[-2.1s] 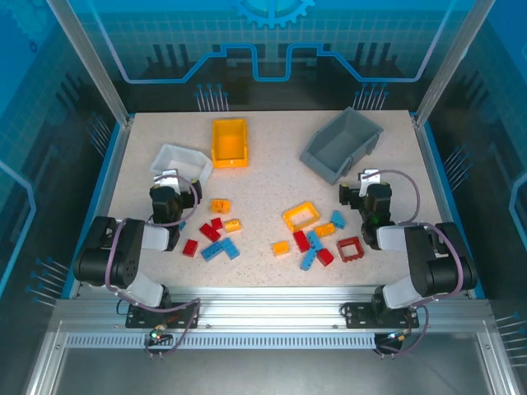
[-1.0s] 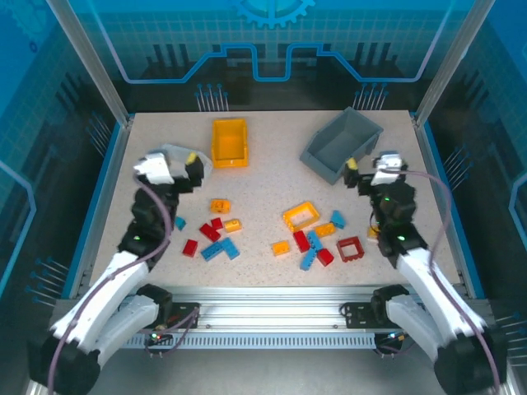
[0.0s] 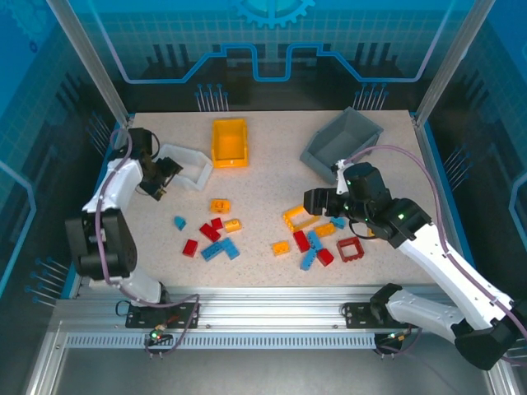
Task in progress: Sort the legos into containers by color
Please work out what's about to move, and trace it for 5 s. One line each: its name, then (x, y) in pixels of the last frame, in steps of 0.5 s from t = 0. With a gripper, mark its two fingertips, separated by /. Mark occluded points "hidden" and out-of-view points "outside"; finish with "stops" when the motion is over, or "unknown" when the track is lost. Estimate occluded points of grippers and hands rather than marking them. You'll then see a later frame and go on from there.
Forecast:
white bin: (183, 167) (184, 164) (184, 161) (190, 155) (196, 153) (198, 153) (198, 153) (204, 154) (221, 158) (234, 162) (235, 162)
yellow bin: (230, 143) (230, 143) (231, 143) (232, 143) (233, 144) (233, 144) (233, 144) (240, 147) (259, 153) (271, 157) (272, 157)
gray bin: (342, 145) (342, 145) (342, 145) (342, 145) (342, 145) (342, 145) (342, 145) (342, 145) (340, 146) (330, 151) (318, 156)
robot's left gripper: (165, 191)/(178, 174) (172, 183)/(179, 175) (167, 170)/(169, 168) (176, 156)/(178, 155) (174, 158)/(189, 154) (195, 131)/(216, 126) (203, 151)/(220, 146) (216, 152)/(223, 151) (242, 161)/(248, 160) (249, 162)/(255, 161) (247, 166)/(260, 164)
robot's right gripper: (307, 197)/(331, 196) (306, 197)/(330, 196) (304, 197)/(328, 196) (306, 192)/(330, 191) (305, 190)/(329, 189) (290, 169)/(313, 165) (285, 164)/(309, 159) (331, 151)/(355, 159) (349, 145)/(368, 153) (349, 156)/(355, 157) (332, 159)/(342, 158)

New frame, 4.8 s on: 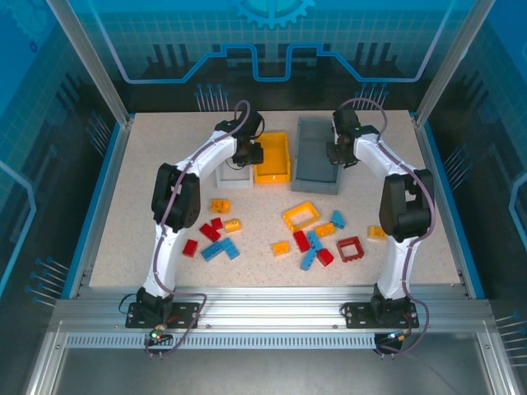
yellow lego window frame: (301, 216) (301, 216) (301, 216) (301, 216) (301, 216) (301, 216) (300, 216) (299, 215) (301, 214) (301, 210) (306, 186)
robot's left gripper: (250, 163)/(257, 162) (244, 163)/(260, 160) (238, 155)/(257, 149) (262, 220)/(280, 222) (262, 252)/(281, 253) (244, 245)/(263, 245) (252, 244)/(272, 246) (260, 244)/(279, 248) (260, 244)/(279, 248) (262, 240)/(284, 246) (263, 240)/(285, 246)
robot's right gripper: (336, 158)/(342, 157) (332, 154)/(347, 152) (352, 157)/(370, 160) (339, 226)/(351, 228) (334, 243)/(343, 243) (317, 226)/(327, 228) (306, 214)/(312, 218) (305, 213)/(309, 217) (311, 208)/(317, 213) (307, 216)/(313, 222) (310, 218)/(310, 218)

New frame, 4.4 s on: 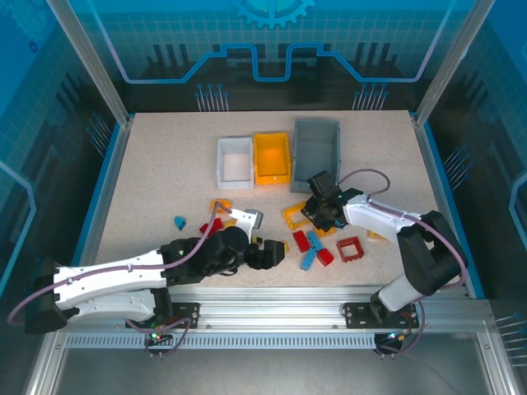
yellow lego window frame: (301, 215) (305, 191) (309, 168) (314, 144) (306, 157) stops
red lego window frame: (350, 249) (350, 249) (350, 249) (350, 249) (350, 249) (350, 249) (350, 249) (350, 248) (351, 246) (350, 234) (300, 198)
robot's left gripper: (262, 241)/(284, 246) (263, 240)/(285, 246) (268, 209)/(292, 214) (286, 172)/(312, 173) (283, 177)/(308, 179) (280, 189)/(303, 192) (325, 234)/(338, 243) (345, 234)/(354, 243) (343, 241)/(348, 247) (340, 227)/(342, 228) (231, 149)/(234, 148)
robot's right gripper: (307, 213)/(313, 218) (309, 219)/(310, 220) (323, 167)/(324, 167) (323, 141)/(323, 141) (312, 151)/(318, 152) (329, 130)/(337, 131) (367, 212)/(376, 216) (382, 228)/(392, 234) (382, 228)/(392, 234) (378, 224)/(388, 229) (275, 204)/(284, 201)

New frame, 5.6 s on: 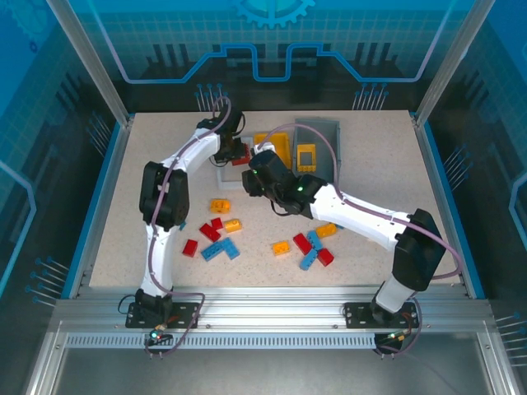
blue sloped lego brick: (338, 219) (338, 219) hidden hidden hidden hidden hidden hidden (276, 166) stops
robot's left gripper: (231, 158)/(233, 157) (229, 161)/(237, 159) (228, 146)/(241, 142) (265, 194)/(284, 194) (273, 216)/(291, 217) (257, 202)/(277, 203) (225, 179)/(247, 174) (223, 179)/(245, 174) (219, 188)/(241, 183) (188, 226)/(207, 216) (178, 255)/(199, 244)
robot's right gripper: (248, 175)/(258, 174) (256, 179)/(266, 178) (296, 194)/(307, 194) (329, 215)/(351, 224) (329, 215)/(343, 222) (317, 203)/(330, 206) (269, 165)/(282, 165) (262, 153)/(275, 153) (263, 143)/(279, 142) (243, 211)/(257, 202) (227, 252)/(240, 240)

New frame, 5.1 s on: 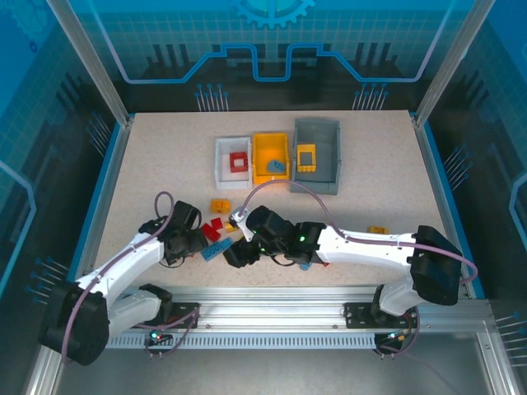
red lego brick: (190, 248) (193, 247) (194, 246) hidden hidden hidden (235, 174) (235, 174) hidden hidden hidden
robot's left gripper: (178, 254)/(199, 244) (189, 246)/(203, 240) (190, 250)/(201, 245) (196, 211)/(205, 207) (229, 170)/(237, 168) (228, 175)/(244, 172) (255, 180)/(275, 181) (303, 212)/(320, 220) (305, 213)/(322, 221) (268, 193)/(288, 194) (252, 196)/(272, 196)
robot's right gripper: (226, 253)/(239, 241) (224, 252)/(238, 241) (224, 251)/(237, 240) (252, 216)/(268, 209) (264, 184)/(282, 181) (270, 189)/(288, 187) (344, 215)/(361, 227) (376, 221)/(385, 244) (377, 233)/(380, 244) (338, 184)/(344, 188) (308, 164)/(316, 166)

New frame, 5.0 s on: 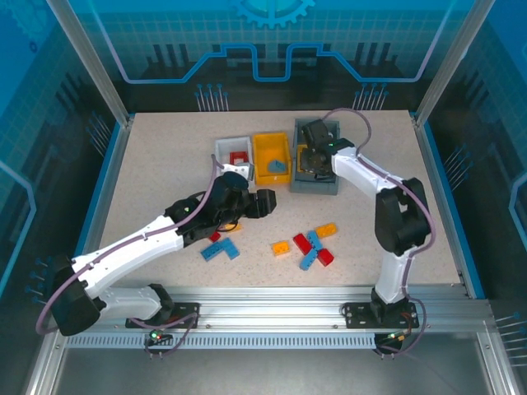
small blue rounded lego brick: hidden hidden hidden (180, 223) (180, 223) hidden hidden hidden hidden hidden (262, 170)
robot's left gripper: (252, 196)/(272, 196) (244, 198)/(265, 197) (214, 202)/(235, 197) (172, 228)/(189, 211) (176, 229)/(189, 214) (178, 227)/(185, 219) (199, 202)/(206, 197) (259, 165)/(268, 163) (262, 163)/(271, 162) (266, 160)/(277, 159) (265, 163)/(280, 161)
robot's right gripper: (308, 164)/(316, 166) (308, 166)/(324, 169) (290, 168)/(308, 165) (242, 239)/(257, 224) (233, 241)/(249, 226) (234, 241)/(249, 227) (257, 216)/(275, 207) (296, 180)/(316, 179) (299, 178)/(319, 178) (299, 179)/(319, 179) (310, 184)/(330, 187)

